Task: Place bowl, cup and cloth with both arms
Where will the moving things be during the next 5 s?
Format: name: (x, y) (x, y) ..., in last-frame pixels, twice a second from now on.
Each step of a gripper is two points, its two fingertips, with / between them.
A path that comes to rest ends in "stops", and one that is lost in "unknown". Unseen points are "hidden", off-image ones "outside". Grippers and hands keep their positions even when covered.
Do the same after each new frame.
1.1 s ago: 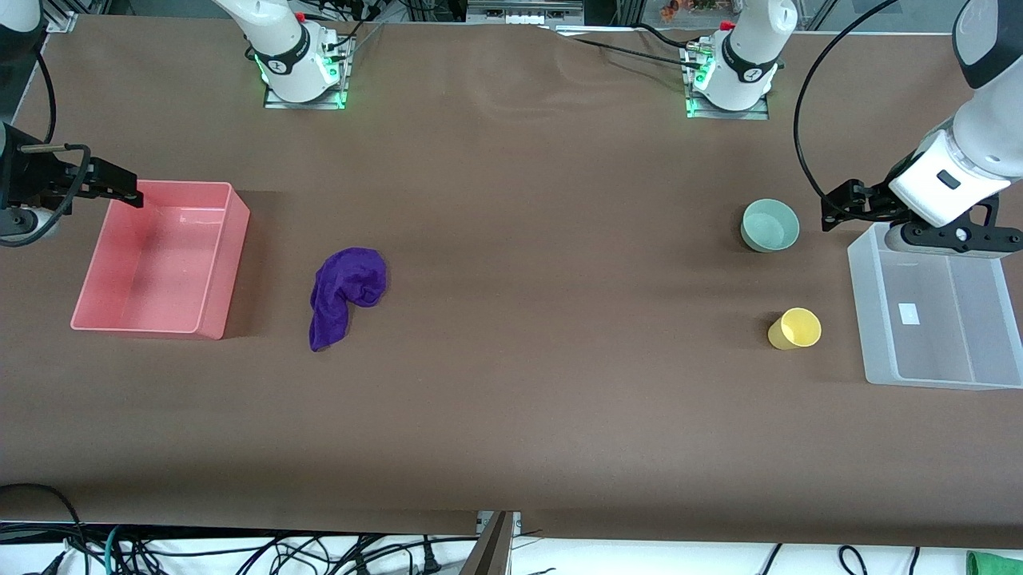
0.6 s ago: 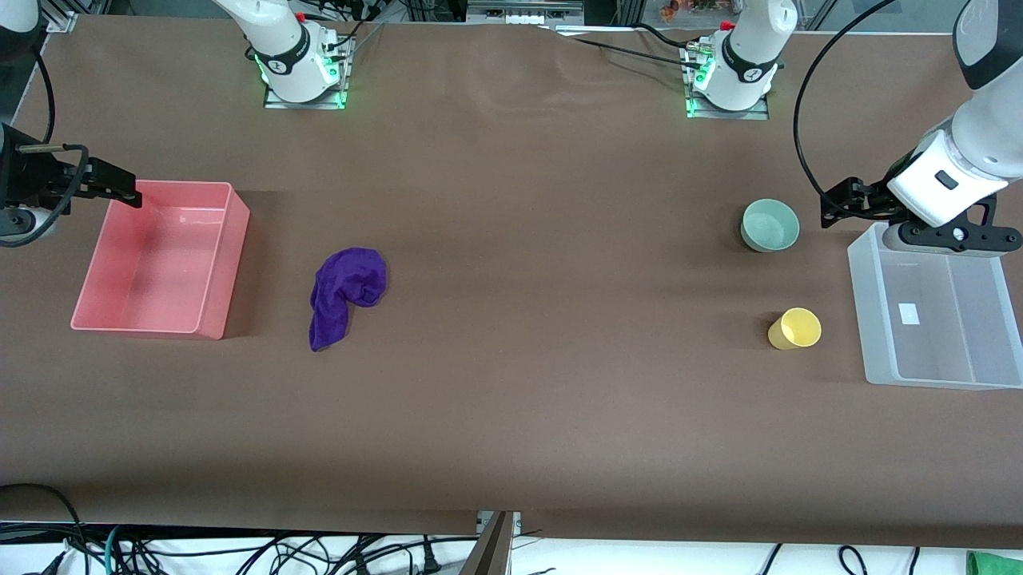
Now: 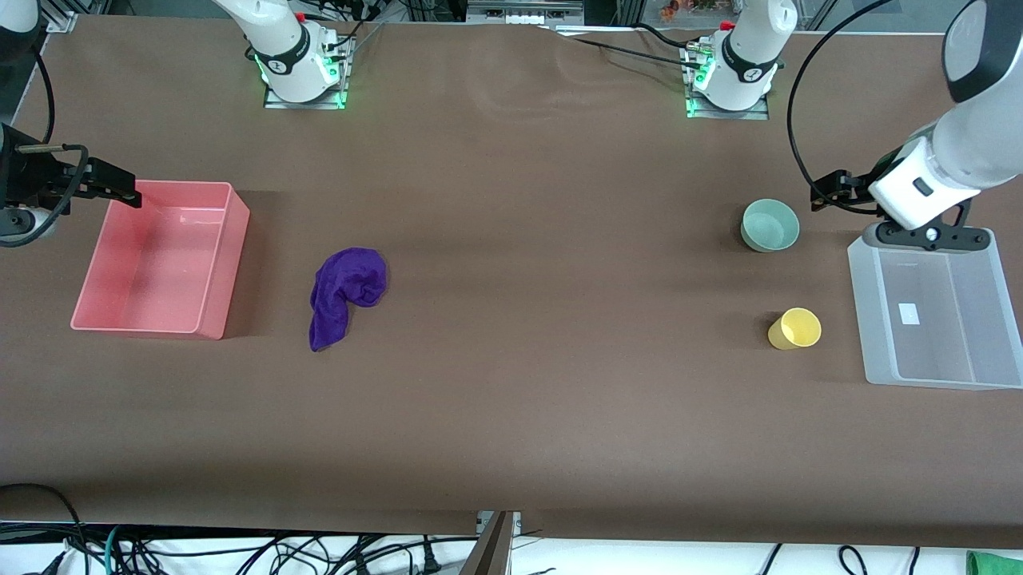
green bowl: (770, 225) (770, 225) (770, 225) (783, 226) (811, 226) (839, 227) (877, 263) (914, 299) (916, 302) (916, 302) hidden
purple cloth: (347, 294) (347, 294) (347, 294) (347, 294) (347, 294) (347, 294) (344, 295) (342, 297) (260, 276) (134, 243) (176, 262)
robot's left gripper: (816, 205)/(876, 209) (796, 217)/(842, 237) (782, 226)/(814, 256) (768, 235)/(785, 255) (785, 255)/(786, 256) (860, 252)/(861, 253) (951, 280)/(953, 281) (936, 316)/(941, 321) (941, 300)/(975, 332) (827, 319)/(867, 347) (800, 333)/(816, 345)
robot's right gripper: (70, 208)/(135, 201) (74, 210)/(139, 203) (156, 246)/(212, 236) (250, 291)/(298, 281) (293, 305)/(335, 295) (310, 294)/(351, 286) (323, 289)/(350, 283) (333, 291)/(337, 291) (231, 276)/(236, 276) (118, 242)/(122, 242) (141, 246)/(151, 245)

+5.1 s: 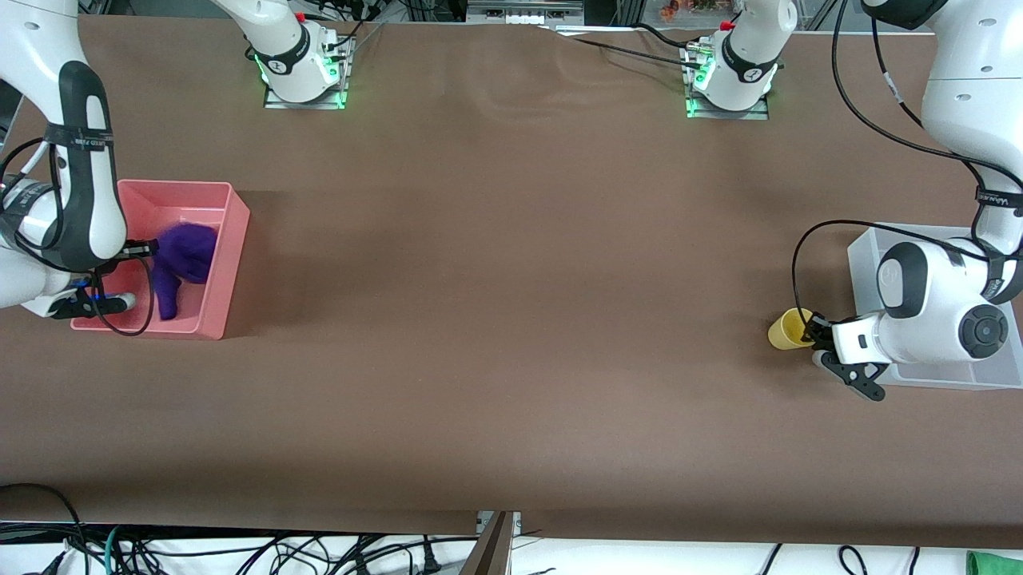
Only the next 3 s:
yellow cup: (794, 329) (821, 315) (890, 293) (937, 280) (919, 290) (918, 294) hidden
robot's left gripper: (803, 336)/(815, 344) (831, 331)/(832, 331) (963, 278)/(965, 279) (956, 287)/(962, 292) (933, 278)/(970, 307) (853, 269)/(908, 291) (811, 272)/(870, 275)
robot's right gripper: (139, 246)/(153, 244) (88, 251)/(139, 243) (39, 241)/(106, 225) (39, 222)/(110, 206) (55, 208)/(125, 199) stops

